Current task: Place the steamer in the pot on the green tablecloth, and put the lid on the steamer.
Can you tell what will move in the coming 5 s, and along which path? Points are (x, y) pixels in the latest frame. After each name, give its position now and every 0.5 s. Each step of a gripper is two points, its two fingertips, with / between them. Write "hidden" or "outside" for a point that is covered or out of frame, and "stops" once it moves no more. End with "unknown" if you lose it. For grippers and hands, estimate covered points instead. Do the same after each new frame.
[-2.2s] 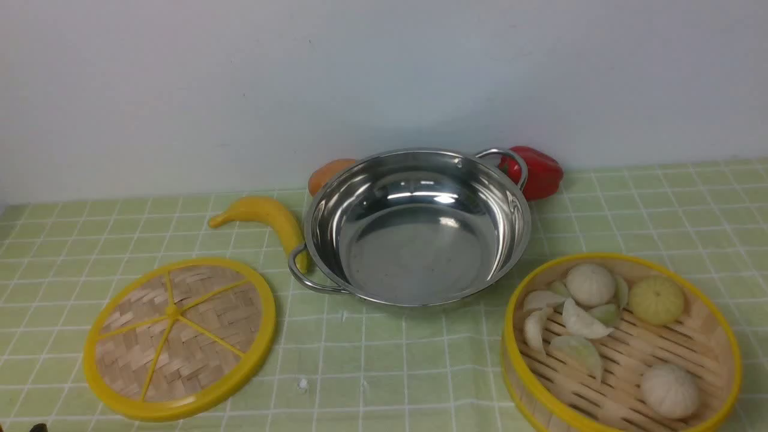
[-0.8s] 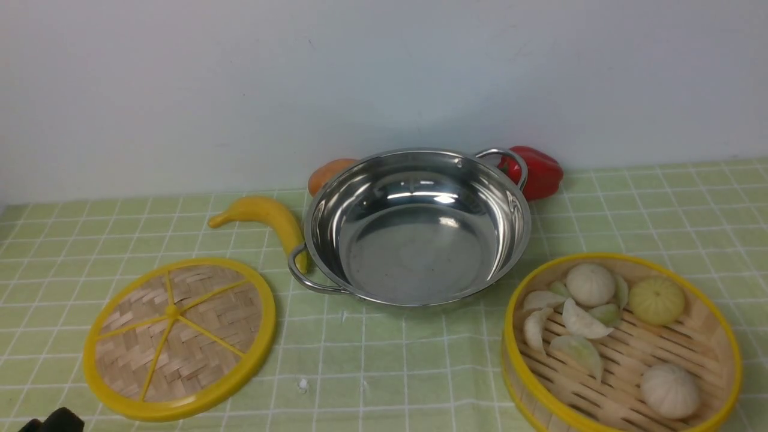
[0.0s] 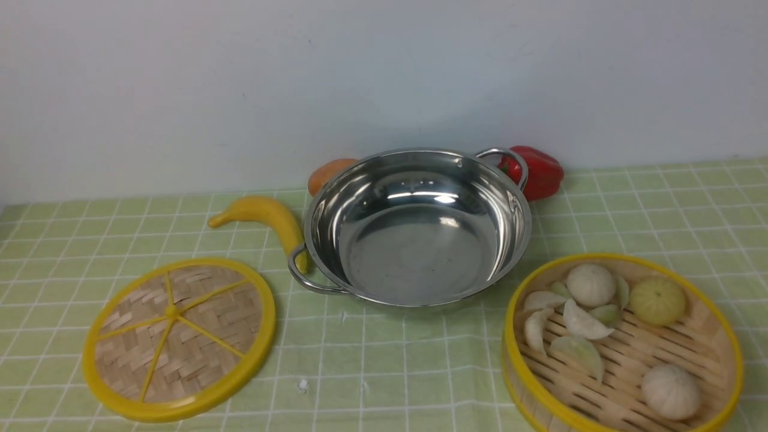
bamboo steamer with dumplings: (620, 352) (620, 352) (620, 352) (620, 352) (620, 352) (635, 353) (629, 255) (474, 195) (428, 208) (417, 223) (414, 227)
robot's left gripper: outside outside (74, 373)/(107, 368) (87, 364)/(119, 360) (88, 359)/(119, 355) (88, 359)/(120, 355) (88, 357)/(119, 354) (89, 357)/(121, 354) (90, 351)/(121, 348) (91, 345)/(122, 342) (91, 344)/(122, 341)
robot's right gripper: outside outside outside (743, 328)/outside (719, 352)/(744, 356) (731, 363)/(738, 364) (762, 264)/outside (538, 152)/(544, 151) (503, 193)/(508, 192) (490, 206)/(495, 205) (488, 205)/(493, 204)

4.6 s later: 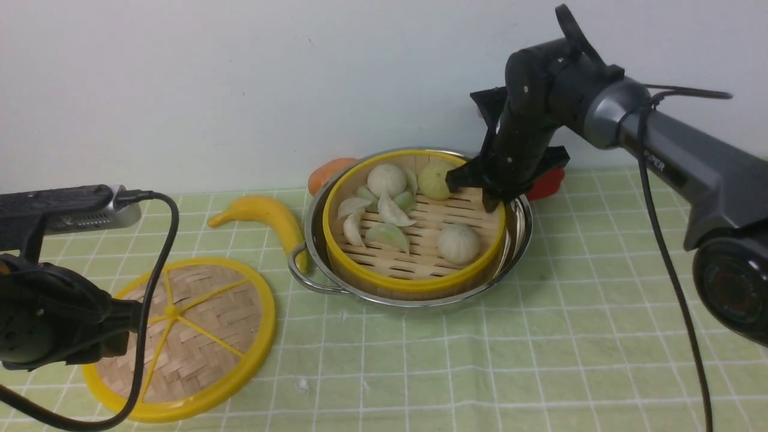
yellow-rimmed woven lid: (180, 338) (180, 338) (180, 338) (180, 338) (177, 336) (164, 322) (150, 308) (158, 292) (252, 262) (346, 232) (404, 213)
robot's left gripper: (91, 344)/(122, 341) (91, 344)/(122, 341) (91, 340)/(122, 338) (107, 281)/(136, 277) (149, 303)/(174, 300) (164, 308)/(188, 306) (172, 314)/(185, 312) (115, 228)/(130, 227) (338, 121)/(351, 124) (398, 157)/(410, 161) (406, 182)/(417, 186)
robot's right gripper: (487, 206)/(491, 205) (488, 205)/(493, 204) (469, 207)/(494, 203) (488, 108)/(523, 101) outside outside outside outside stops

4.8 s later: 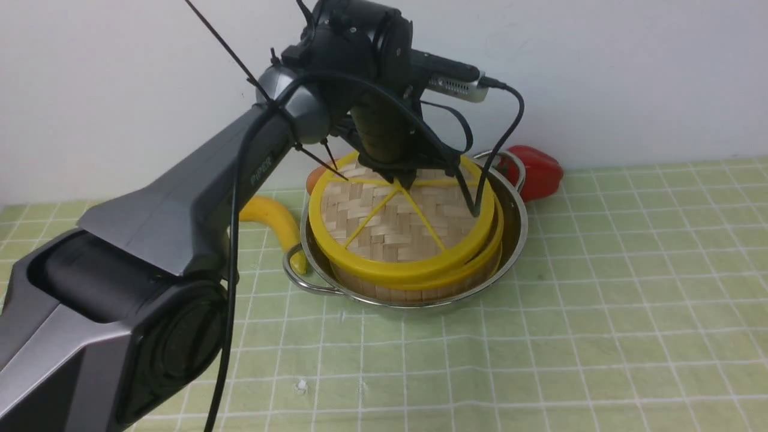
yellow-rimmed woven lid: (402, 214) (406, 213) (410, 213) (413, 213) (414, 214) (414, 213) (415, 210) (415, 205) (412, 190) (410, 209) (409, 216)
robot's left gripper: (401, 177)/(413, 181) (410, 188)/(421, 192) (412, 182)/(424, 186) (415, 183)/(426, 186) (414, 183)/(426, 186) (415, 176)/(427, 179) (416, 173)/(427, 176) (416, 169)/(428, 172) (409, 148)/(421, 151) (410, 162)/(422, 165) (408, 176)/(420, 179)

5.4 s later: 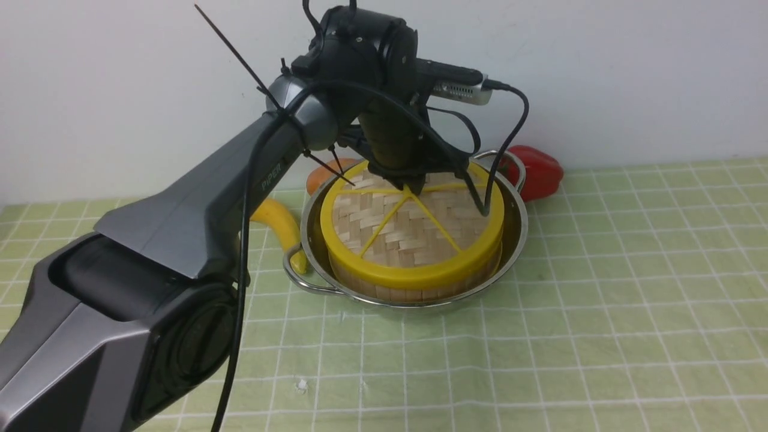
robot's left gripper: (410, 185)/(422, 189) (411, 185)/(422, 189) (411, 185)/(422, 188) (412, 182)/(423, 186) (414, 179)/(425, 182) (414, 187)/(425, 191) (399, 149)/(442, 161) outside outside (185, 352)/(185, 352) (231, 414)/(232, 414)

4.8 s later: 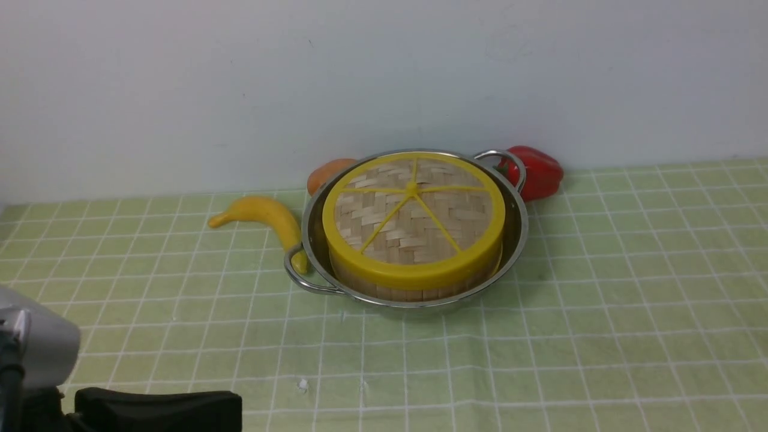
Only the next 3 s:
robot's left gripper: (228, 412)/(229, 412) (181, 376)/(182, 377) outside outside outside stops

